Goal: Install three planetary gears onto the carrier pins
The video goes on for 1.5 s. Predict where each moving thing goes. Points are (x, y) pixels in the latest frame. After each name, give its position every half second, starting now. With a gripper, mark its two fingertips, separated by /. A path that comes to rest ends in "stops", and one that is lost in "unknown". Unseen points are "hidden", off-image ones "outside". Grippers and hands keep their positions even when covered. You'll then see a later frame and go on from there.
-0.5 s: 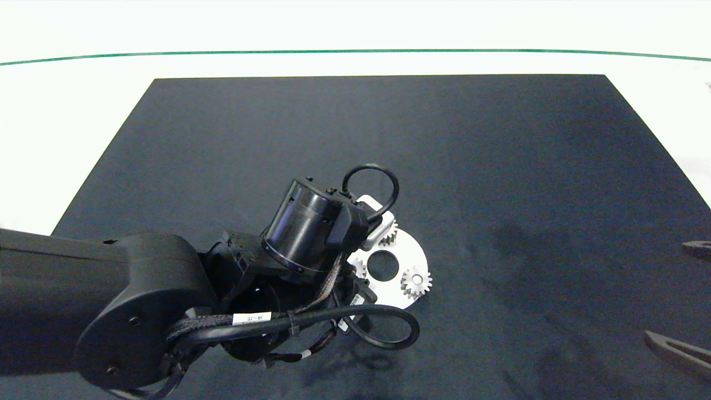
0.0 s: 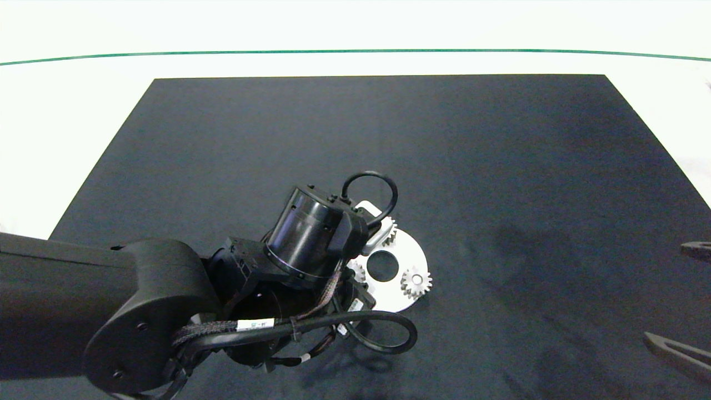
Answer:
robot's left gripper: (344, 266)/(358, 280) (327, 249)/(376, 297) (256, 209)/(315, 251) (46, 222)/(140, 247)
robot's right gripper: (648, 324)/(692, 242) (647, 326)/(690, 244) (652, 297)/outside outside

